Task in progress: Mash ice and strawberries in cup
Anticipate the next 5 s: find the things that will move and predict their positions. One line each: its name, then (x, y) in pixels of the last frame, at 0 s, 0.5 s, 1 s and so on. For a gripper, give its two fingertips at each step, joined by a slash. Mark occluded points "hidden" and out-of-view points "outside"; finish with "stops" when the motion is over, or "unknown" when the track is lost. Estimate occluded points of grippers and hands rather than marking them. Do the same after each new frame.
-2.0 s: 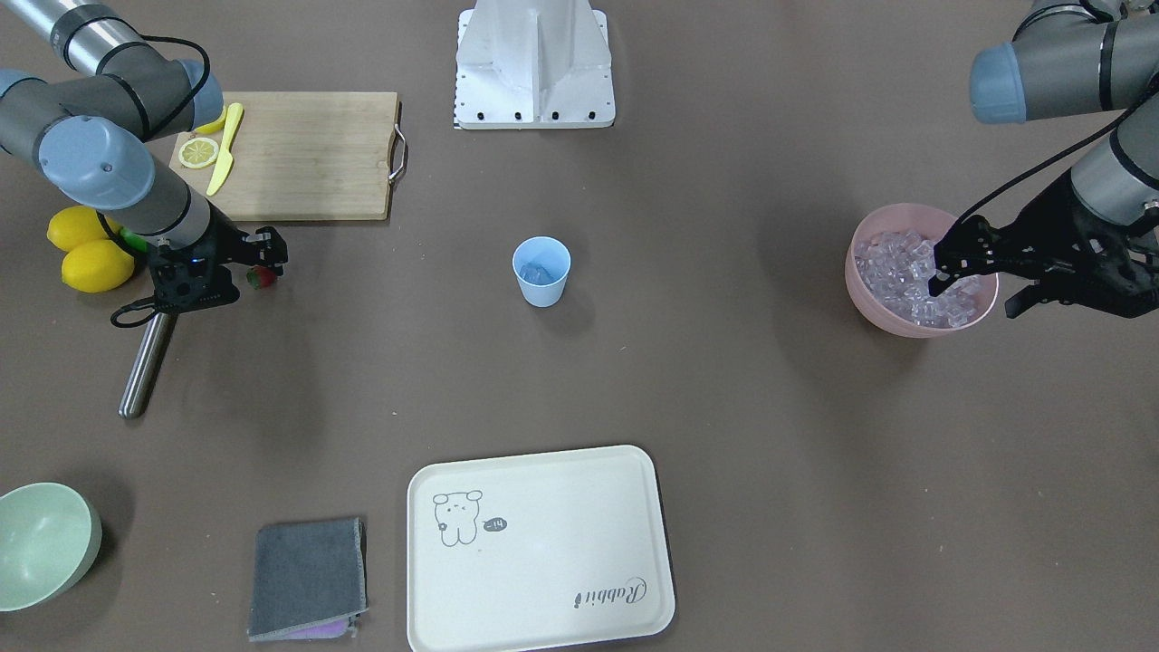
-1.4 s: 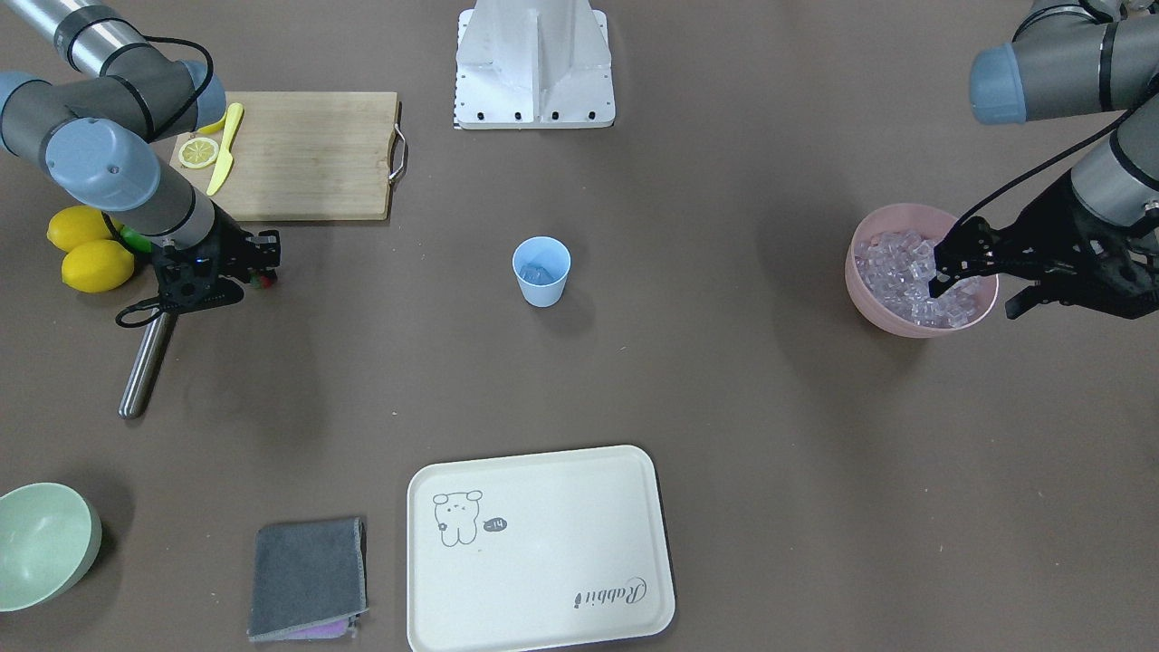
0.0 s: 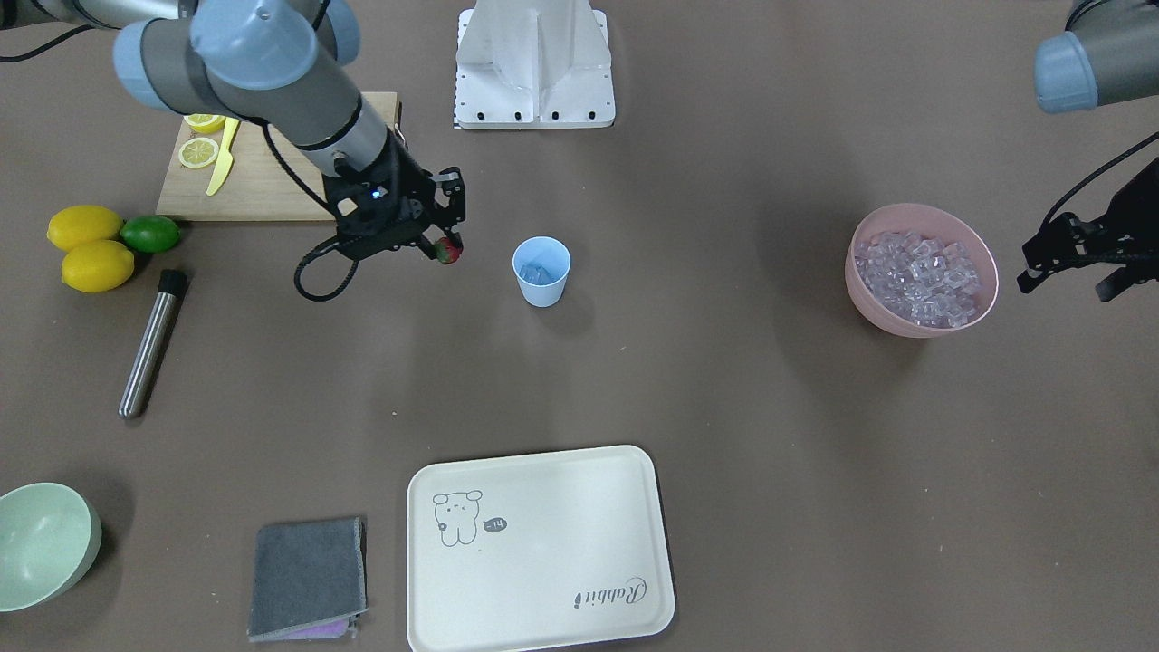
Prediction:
red strawberry: (446, 252) (491, 252) (537, 252) (547, 262) (549, 274) stops
robot's left gripper: (1100, 295)/(1025, 287) (1119, 284)/(1046, 280) (1121, 283)/(1048, 279) (1123, 283)/(1050, 280) (1136, 282)/(1063, 280) outside/(1101, 284) outside outside outside stops
robot's right gripper: (464, 246)/(442, 256) (542, 245)/(520, 255) (558, 249)/(537, 259) (568, 244)/(529, 261) (529, 266)/(464, 288) (372, 329)/(301, 342) (219, 377)/(142, 384) (170, 389)/(100, 392) (158, 390)/(117, 391) (153, 389)/(126, 389) (166, 396)/(145, 396)

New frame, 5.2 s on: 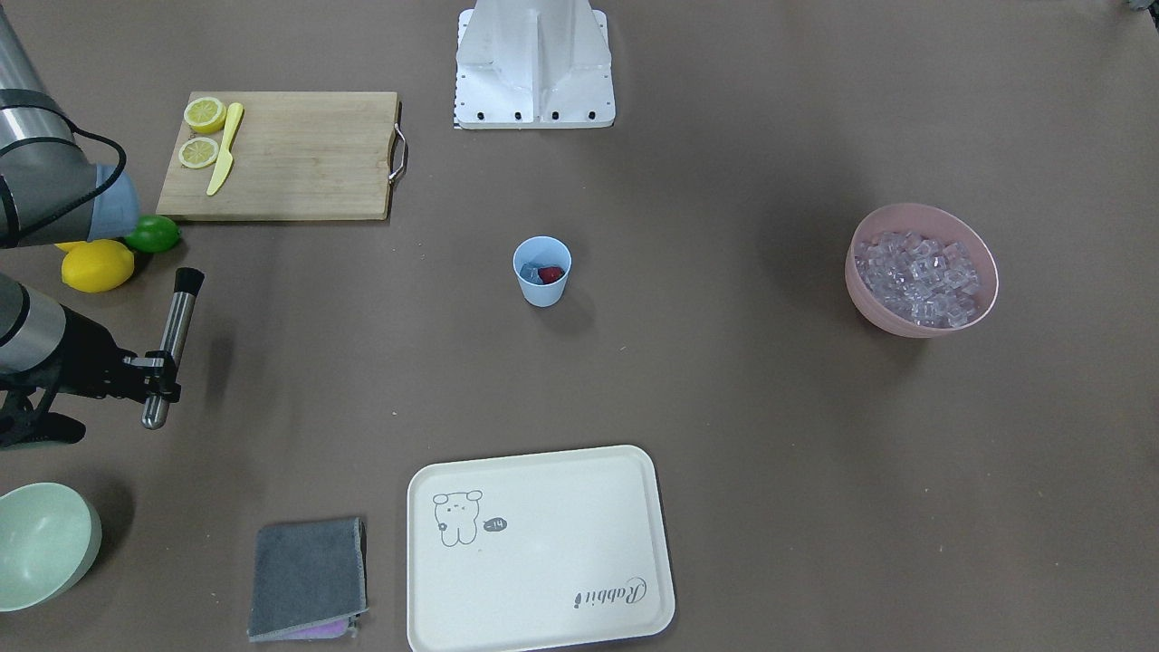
steel muddler with black tip: (172, 346) (326, 309) (473, 269) (508, 263) (544, 256) stops
robot's right gripper: (176, 396)/(155, 398) (288, 338)/(265, 346) (498, 260)/(476, 273) (572, 227)/(551, 242) (587, 249)/(568, 266) (583, 243)/(565, 260) (570, 238)/(553, 254) (566, 244)/(548, 259) (572, 236)/(554, 252) (575, 213)/(556, 230) (568, 242)/(550, 257)

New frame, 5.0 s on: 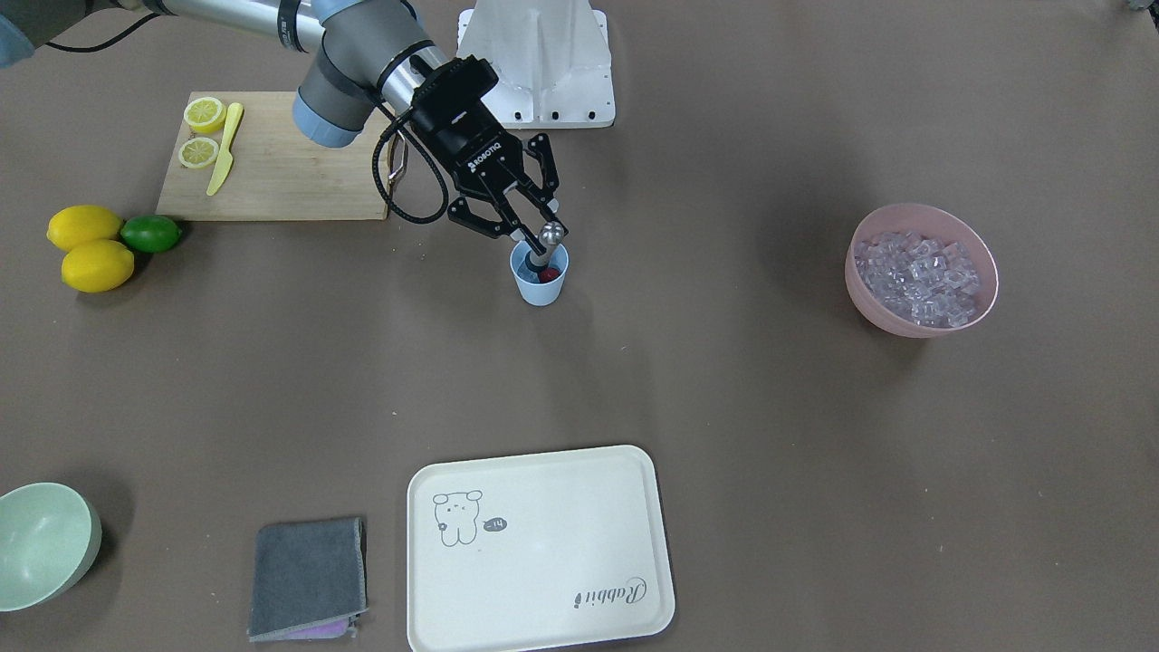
steel muddler with black tip: (545, 252) (543, 257) (542, 262) (542, 265) (453, 309) (344, 339) (236, 346) (198, 347) (174, 347) stops
robot's right gripper: (568, 242)/(549, 258) (566, 254)/(549, 269) (567, 255)/(549, 270) (567, 258)/(547, 275) (497, 298)/(473, 314) (355, 360)/(331, 370) (223, 407)/(201, 412) (183, 406)/(163, 408) (189, 392)/(169, 394) (190, 392)/(162, 396) (176, 395)/(110, 403)

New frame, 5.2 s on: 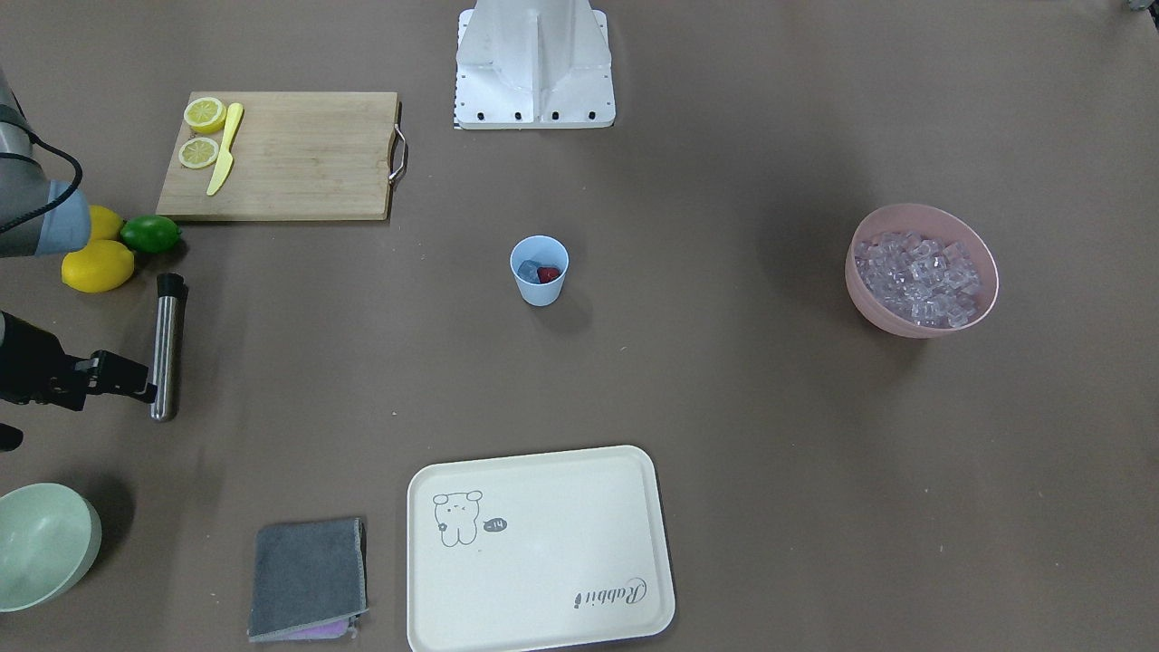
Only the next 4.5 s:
robot's right gripper: (156, 397)/(90, 404) (62, 402)/outside outside outside outside outside stops

